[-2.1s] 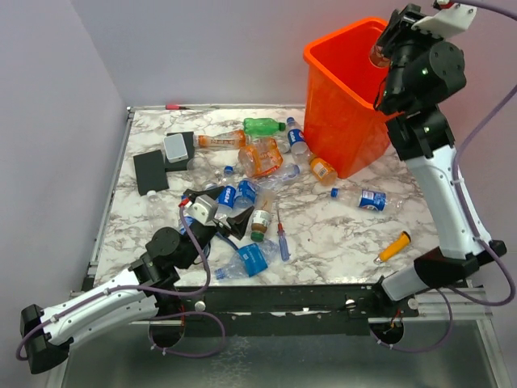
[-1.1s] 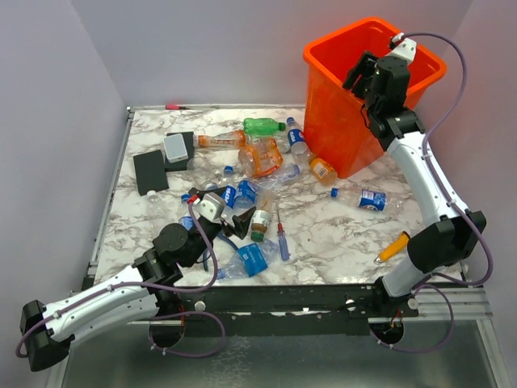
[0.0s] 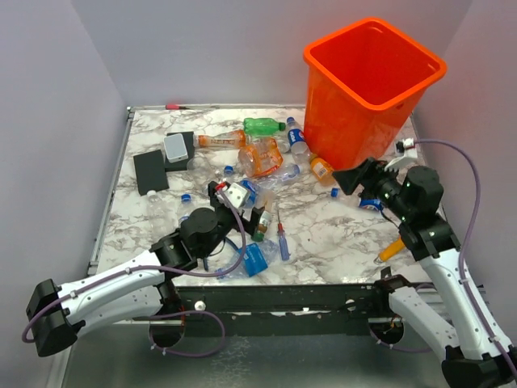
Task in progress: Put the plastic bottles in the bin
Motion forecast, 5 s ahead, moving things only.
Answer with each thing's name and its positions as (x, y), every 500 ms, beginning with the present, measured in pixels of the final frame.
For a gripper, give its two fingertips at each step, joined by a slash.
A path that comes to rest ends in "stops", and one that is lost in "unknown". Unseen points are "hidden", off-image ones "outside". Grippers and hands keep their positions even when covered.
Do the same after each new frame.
green-capped bottle with white label: (262, 216) (262, 216) hidden hidden hidden (261, 183) (274, 214) (282, 230) (278, 230) (285, 213) (294, 192)
clear unlabelled bottle: (276, 178) (276, 178) (276, 178) (277, 177) (286, 180) stops
robot's left gripper: (238, 189)/(264, 206) (252, 202)/(276, 218) (254, 213)/(276, 228) (251, 218)/(267, 228) (253, 218)/(266, 226) (250, 197)/(263, 209) (258, 208)/(261, 223) (269, 219)/(265, 230) (268, 219)/(264, 230) (260, 206)/(264, 230) (255, 194)/(279, 213)
robot's right gripper: (335, 171)/(353, 172) (337, 193)/(355, 202) (333, 203)/(349, 212) (329, 200)/(343, 209) (325, 201)/(339, 207) (317, 198)/(327, 199) (310, 197)/(317, 197) (286, 231)/(296, 225) (286, 242)/(292, 237) (296, 222)/(302, 214) (304, 198)/(310, 190)

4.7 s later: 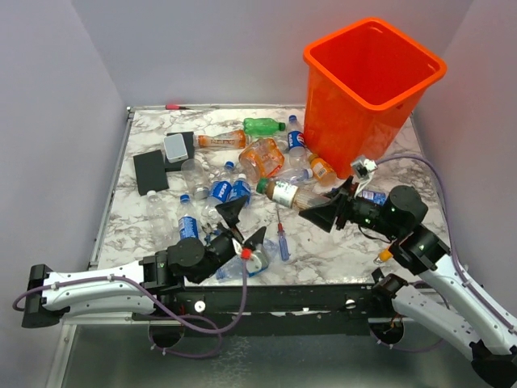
green-capped bottle with white label: (292, 196) (295, 189) (298, 183) (298, 181) (296, 182) (288, 206) (287, 215) (285, 221) (286, 221) (293, 218) (356, 124)
robot's left gripper: (249, 197)/(266, 226) (264, 186)/(281, 196) (286, 172)/(289, 175) (303, 177)/(306, 179) (300, 177)/(305, 180) (293, 195)/(299, 212) (289, 225)/(290, 241) (293, 217)/(295, 232) (293, 217)/(295, 231) (276, 192)/(289, 218) (213, 174)/(241, 189)
robot's right gripper: (301, 209)/(308, 201) (305, 197)/(310, 188) (306, 198)/(310, 189) (304, 199)/(307, 191) (303, 200)/(312, 188) (313, 203)/(323, 183) (294, 199)/(303, 185) (289, 206)/(297, 193) (284, 202)/(288, 197) (292, 195)/(298, 190) (368, 98)/(382, 97)

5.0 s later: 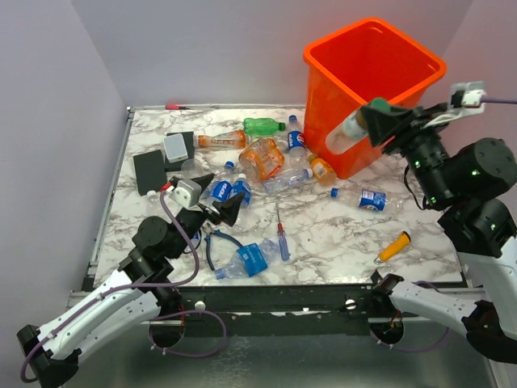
green-capped bottle with white label: (355, 127) (369, 86) (378, 59) hidden hidden hidden hidden hidden hidden hidden hidden
white-capped bottle with blue label: (238, 200) (238, 200) (238, 200) (239, 200) (240, 200) (240, 200) (240, 200) (239, 191) (245, 170) (257, 177) (256, 181)
robot's left gripper: (216, 174)/(244, 190) (199, 175)/(229, 182) (201, 177)/(230, 182) (203, 178)/(233, 183) (204, 180)/(234, 184) (216, 188)/(244, 193) (226, 208)/(249, 213) (235, 214)/(245, 216) (233, 180)/(244, 184) (251, 198)/(258, 208) (252, 197)/(259, 208)
robot's right gripper: (363, 104)/(377, 102) (406, 19)/(422, 24) (382, 41)/(400, 50) (362, 40)/(391, 50) (300, 173)/(317, 169) (305, 215)/(322, 215) (305, 217)/(322, 217) (304, 217)/(321, 217) (305, 199)/(319, 193) (276, 166)/(287, 154) (258, 155)/(269, 148)

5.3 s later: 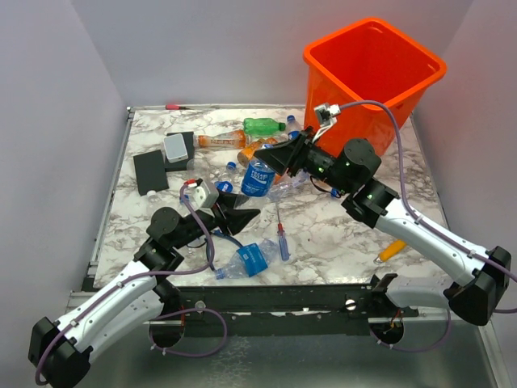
white-capped bottle with blue label: (257, 181) (261, 187) (369, 96) (388, 60) (377, 74) (363, 100) hidden hidden hidden hidden hidden
robot's left gripper: (253, 198)/(259, 208) (240, 186)/(259, 208) (217, 177)/(242, 191) (209, 178)/(236, 188) (208, 179)/(236, 188) (210, 180)/(237, 189) (210, 179)/(238, 186) (229, 190)/(254, 200) (224, 184)/(251, 188) (218, 186)/(246, 190) (218, 185)/(246, 189)
robot's right gripper: (256, 151)/(262, 148) (261, 152)/(266, 149) (408, 50)/(421, 50) (413, 13)/(425, 18) (398, 34)/(408, 39) (370, 44)/(395, 55) (341, 82)/(361, 78) (307, 211)/(318, 211) (334, 201)/(352, 210) (380, 184)/(397, 201) (393, 185)/(405, 200)

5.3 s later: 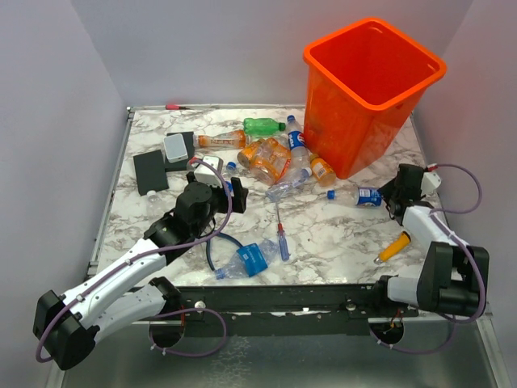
blue-capped Pepsi bottle: (364, 196) (364, 196) (364, 196) (359, 200) (347, 210) (342, 209) (340, 204) (339, 199) (314, 178) (273, 169) (263, 170)
robot's left gripper: (219, 185)/(247, 189) (221, 185)/(249, 190) (221, 185)/(248, 190) (223, 186)/(250, 191) (225, 187)/(252, 192) (225, 187)/(252, 193) (227, 189)/(253, 194) (232, 190)/(258, 196) (263, 200)/(275, 218) (261, 201)/(269, 225) (257, 197)/(267, 220)
robot's right gripper: (386, 190)/(395, 201) (379, 198)/(388, 210) (403, 172)/(407, 180) (389, 184)/(393, 190) (374, 190)/(380, 200) (350, 203)/(367, 220) (337, 216)/(357, 229) (332, 209)/(342, 216) (310, 191)/(315, 189) (261, 186)/(266, 181) (257, 185)/(262, 180)

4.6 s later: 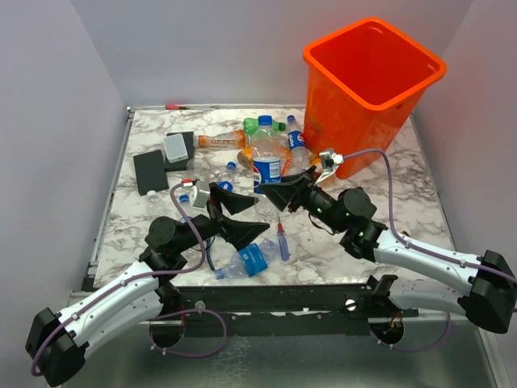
blue-capped Pepsi bottle: (267, 167) (263, 170) (255, 176) (253, 178) (266, 187) (272, 194) (276, 198) (282, 192) (360, 110) (403, 69) (390, 90)
robot's left gripper: (260, 201)/(269, 224) (257, 197)/(267, 219) (261, 202)/(270, 222) (265, 208)/(270, 223) (271, 216)/(277, 231) (275, 226)/(281, 242) (275, 225)/(281, 242) (273, 221)/(282, 244) (253, 199)/(271, 223) (244, 193)/(265, 213) (246, 195)/(267, 214)
robot's right gripper: (259, 185)/(265, 180) (257, 188)/(261, 182) (250, 196)/(253, 189) (252, 202)/(260, 186) (277, 155)/(299, 142) (261, 158)/(282, 151) (275, 156)/(287, 153) (276, 158)/(285, 155) (374, 61)/(388, 62) (429, 15)/(441, 20) (413, 51)/(427, 58)

